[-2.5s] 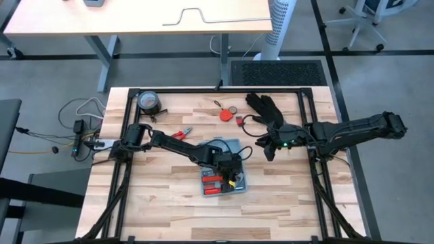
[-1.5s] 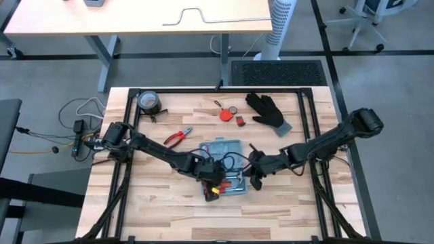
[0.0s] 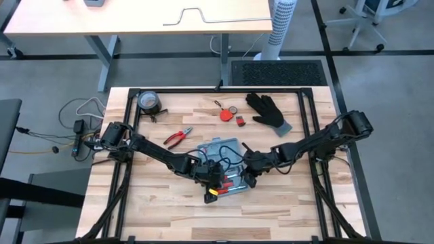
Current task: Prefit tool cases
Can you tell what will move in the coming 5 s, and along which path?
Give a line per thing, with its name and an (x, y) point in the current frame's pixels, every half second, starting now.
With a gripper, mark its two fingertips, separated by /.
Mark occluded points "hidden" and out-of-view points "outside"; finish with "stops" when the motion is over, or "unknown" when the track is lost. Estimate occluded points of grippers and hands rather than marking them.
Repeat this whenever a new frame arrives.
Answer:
blue-grey plastic tool case: (224, 167) (222, 166) (222, 166) (222, 167) (220, 166) (220, 166) (219, 168) (216, 171) (214, 174) stops
left gripper: (218, 188)/(220, 185) (218, 186)/(220, 184) (220, 185)/(222, 182) (222, 186)/(224, 184) (217, 180)/(219, 177) (203, 159)/(205, 156) (193, 145)/(195, 143) (193, 147)/(195, 145) (194, 147)/(195, 144) (198, 136)/(200, 133) (203, 126)/(204, 123)
right gripper: (241, 176)/(239, 173) (239, 175)/(238, 172) (239, 175)/(237, 171) (238, 174)/(236, 171) (237, 167)/(236, 164) (240, 150)/(240, 148) (242, 141)/(241, 139) (239, 149)/(238, 147) (238, 153)/(237, 151) (245, 140)/(244, 137) (239, 132)/(239, 129)

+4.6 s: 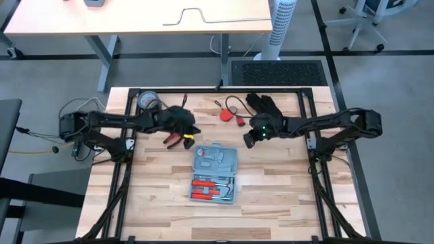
left gripper: (199, 134)/(201, 131) (203, 124)/(205, 121) (200, 127)/(201, 125) (195, 129)/(196, 127) (191, 134)/(193, 131) (192, 134)/(194, 131) stops
right gripper: (246, 138)/(245, 135) (237, 130)/(237, 128) (225, 120)/(224, 117) (231, 121)/(229, 117) (243, 126)/(241, 119) (242, 127)/(240, 119) (242, 126)/(240, 119) (242, 125)/(240, 119) (242, 126)/(240, 121) (241, 128)/(239, 124) (243, 128)/(241, 125)

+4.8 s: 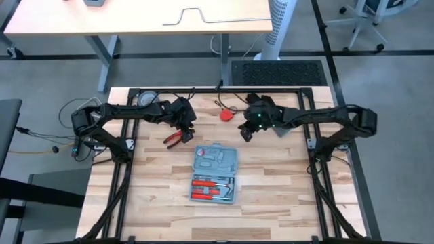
hex key set in red holder: hidden (247, 126) (242, 128) (236, 131) (237, 131) (237, 131) (234, 127) (233, 127) (223, 126) (216, 125) (216, 125)
left gripper: (193, 133)/(195, 131) (198, 136)/(200, 134) (206, 135)/(208, 133) (215, 134)/(217, 131) (225, 131)/(227, 129) (224, 130)/(227, 128) (222, 131)/(224, 129) (210, 131)/(212, 129) (205, 135)/(207, 132) stops
right gripper: (239, 129)/(238, 126) (248, 127)/(246, 123) (245, 128)/(243, 125) (239, 131)/(237, 128) (241, 131)/(239, 127) (241, 132)/(239, 127) (238, 128)/(235, 123) (235, 126)/(232, 122) (227, 126)/(223, 122) (221, 126)/(218, 122) (222, 125)/(219, 121)

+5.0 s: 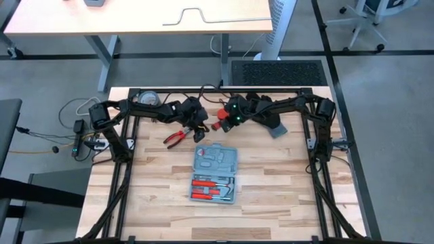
left gripper: (207, 133)/(209, 130) (206, 135)/(208, 132) (205, 136)/(207, 134) (203, 140)/(205, 138) (202, 143)/(204, 141) (202, 143)/(204, 140) (203, 140)/(205, 138) (203, 140)/(205, 138) (207, 136)/(209, 134) (209, 134)/(212, 131) (210, 133)/(214, 129)

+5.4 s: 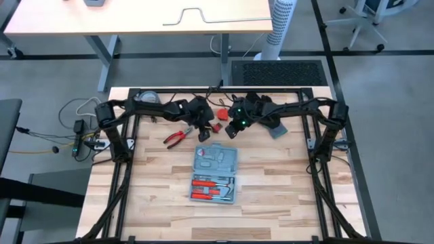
hex key set in red holder: (216, 127) (216, 127) (216, 127) (216, 127) (216, 127) (216, 127) (216, 127) (212, 127) (210, 127) (197, 130) (196, 131)
left gripper: (210, 131)/(215, 127) (208, 131)/(213, 126) (206, 130)/(211, 124) (205, 129)/(210, 124) (211, 131)/(217, 125) (216, 132)/(222, 126) (216, 132)/(221, 126) (213, 130)/(217, 126) (208, 129)/(210, 125) (202, 129)/(205, 126) (195, 134)/(198, 129)
right gripper: (230, 129)/(227, 124) (231, 129)/(228, 125) (232, 129)/(230, 125) (234, 129)/(232, 126) (240, 129)/(238, 126) (242, 129)/(241, 126) (241, 129)/(240, 126) (241, 129)/(240, 127) (241, 129)/(240, 127) (241, 131)/(240, 129) (240, 133)/(240, 131)

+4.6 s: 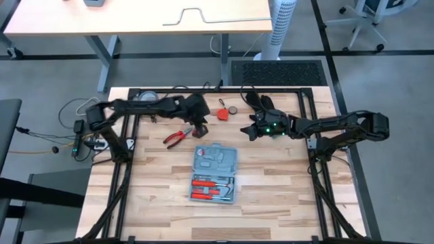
hex key set in red holder: (197, 130) (195, 131) (195, 131) (195, 131) (195, 131) hidden hidden hidden hidden (179, 140) (179, 140)
red-handled pliers: (178, 138) (178, 138) (178, 138) (170, 136) (161, 134) stops
left gripper: (201, 129)/(205, 126) (194, 135)/(197, 129) (193, 135)/(196, 129) (194, 134)/(197, 129) (194, 134)/(197, 129) (188, 133)/(191, 128) (182, 132)/(185, 128) (180, 136)/(183, 131) (179, 140)/(183, 135) (179, 144)/(182, 138) (181, 141)/(184, 136)

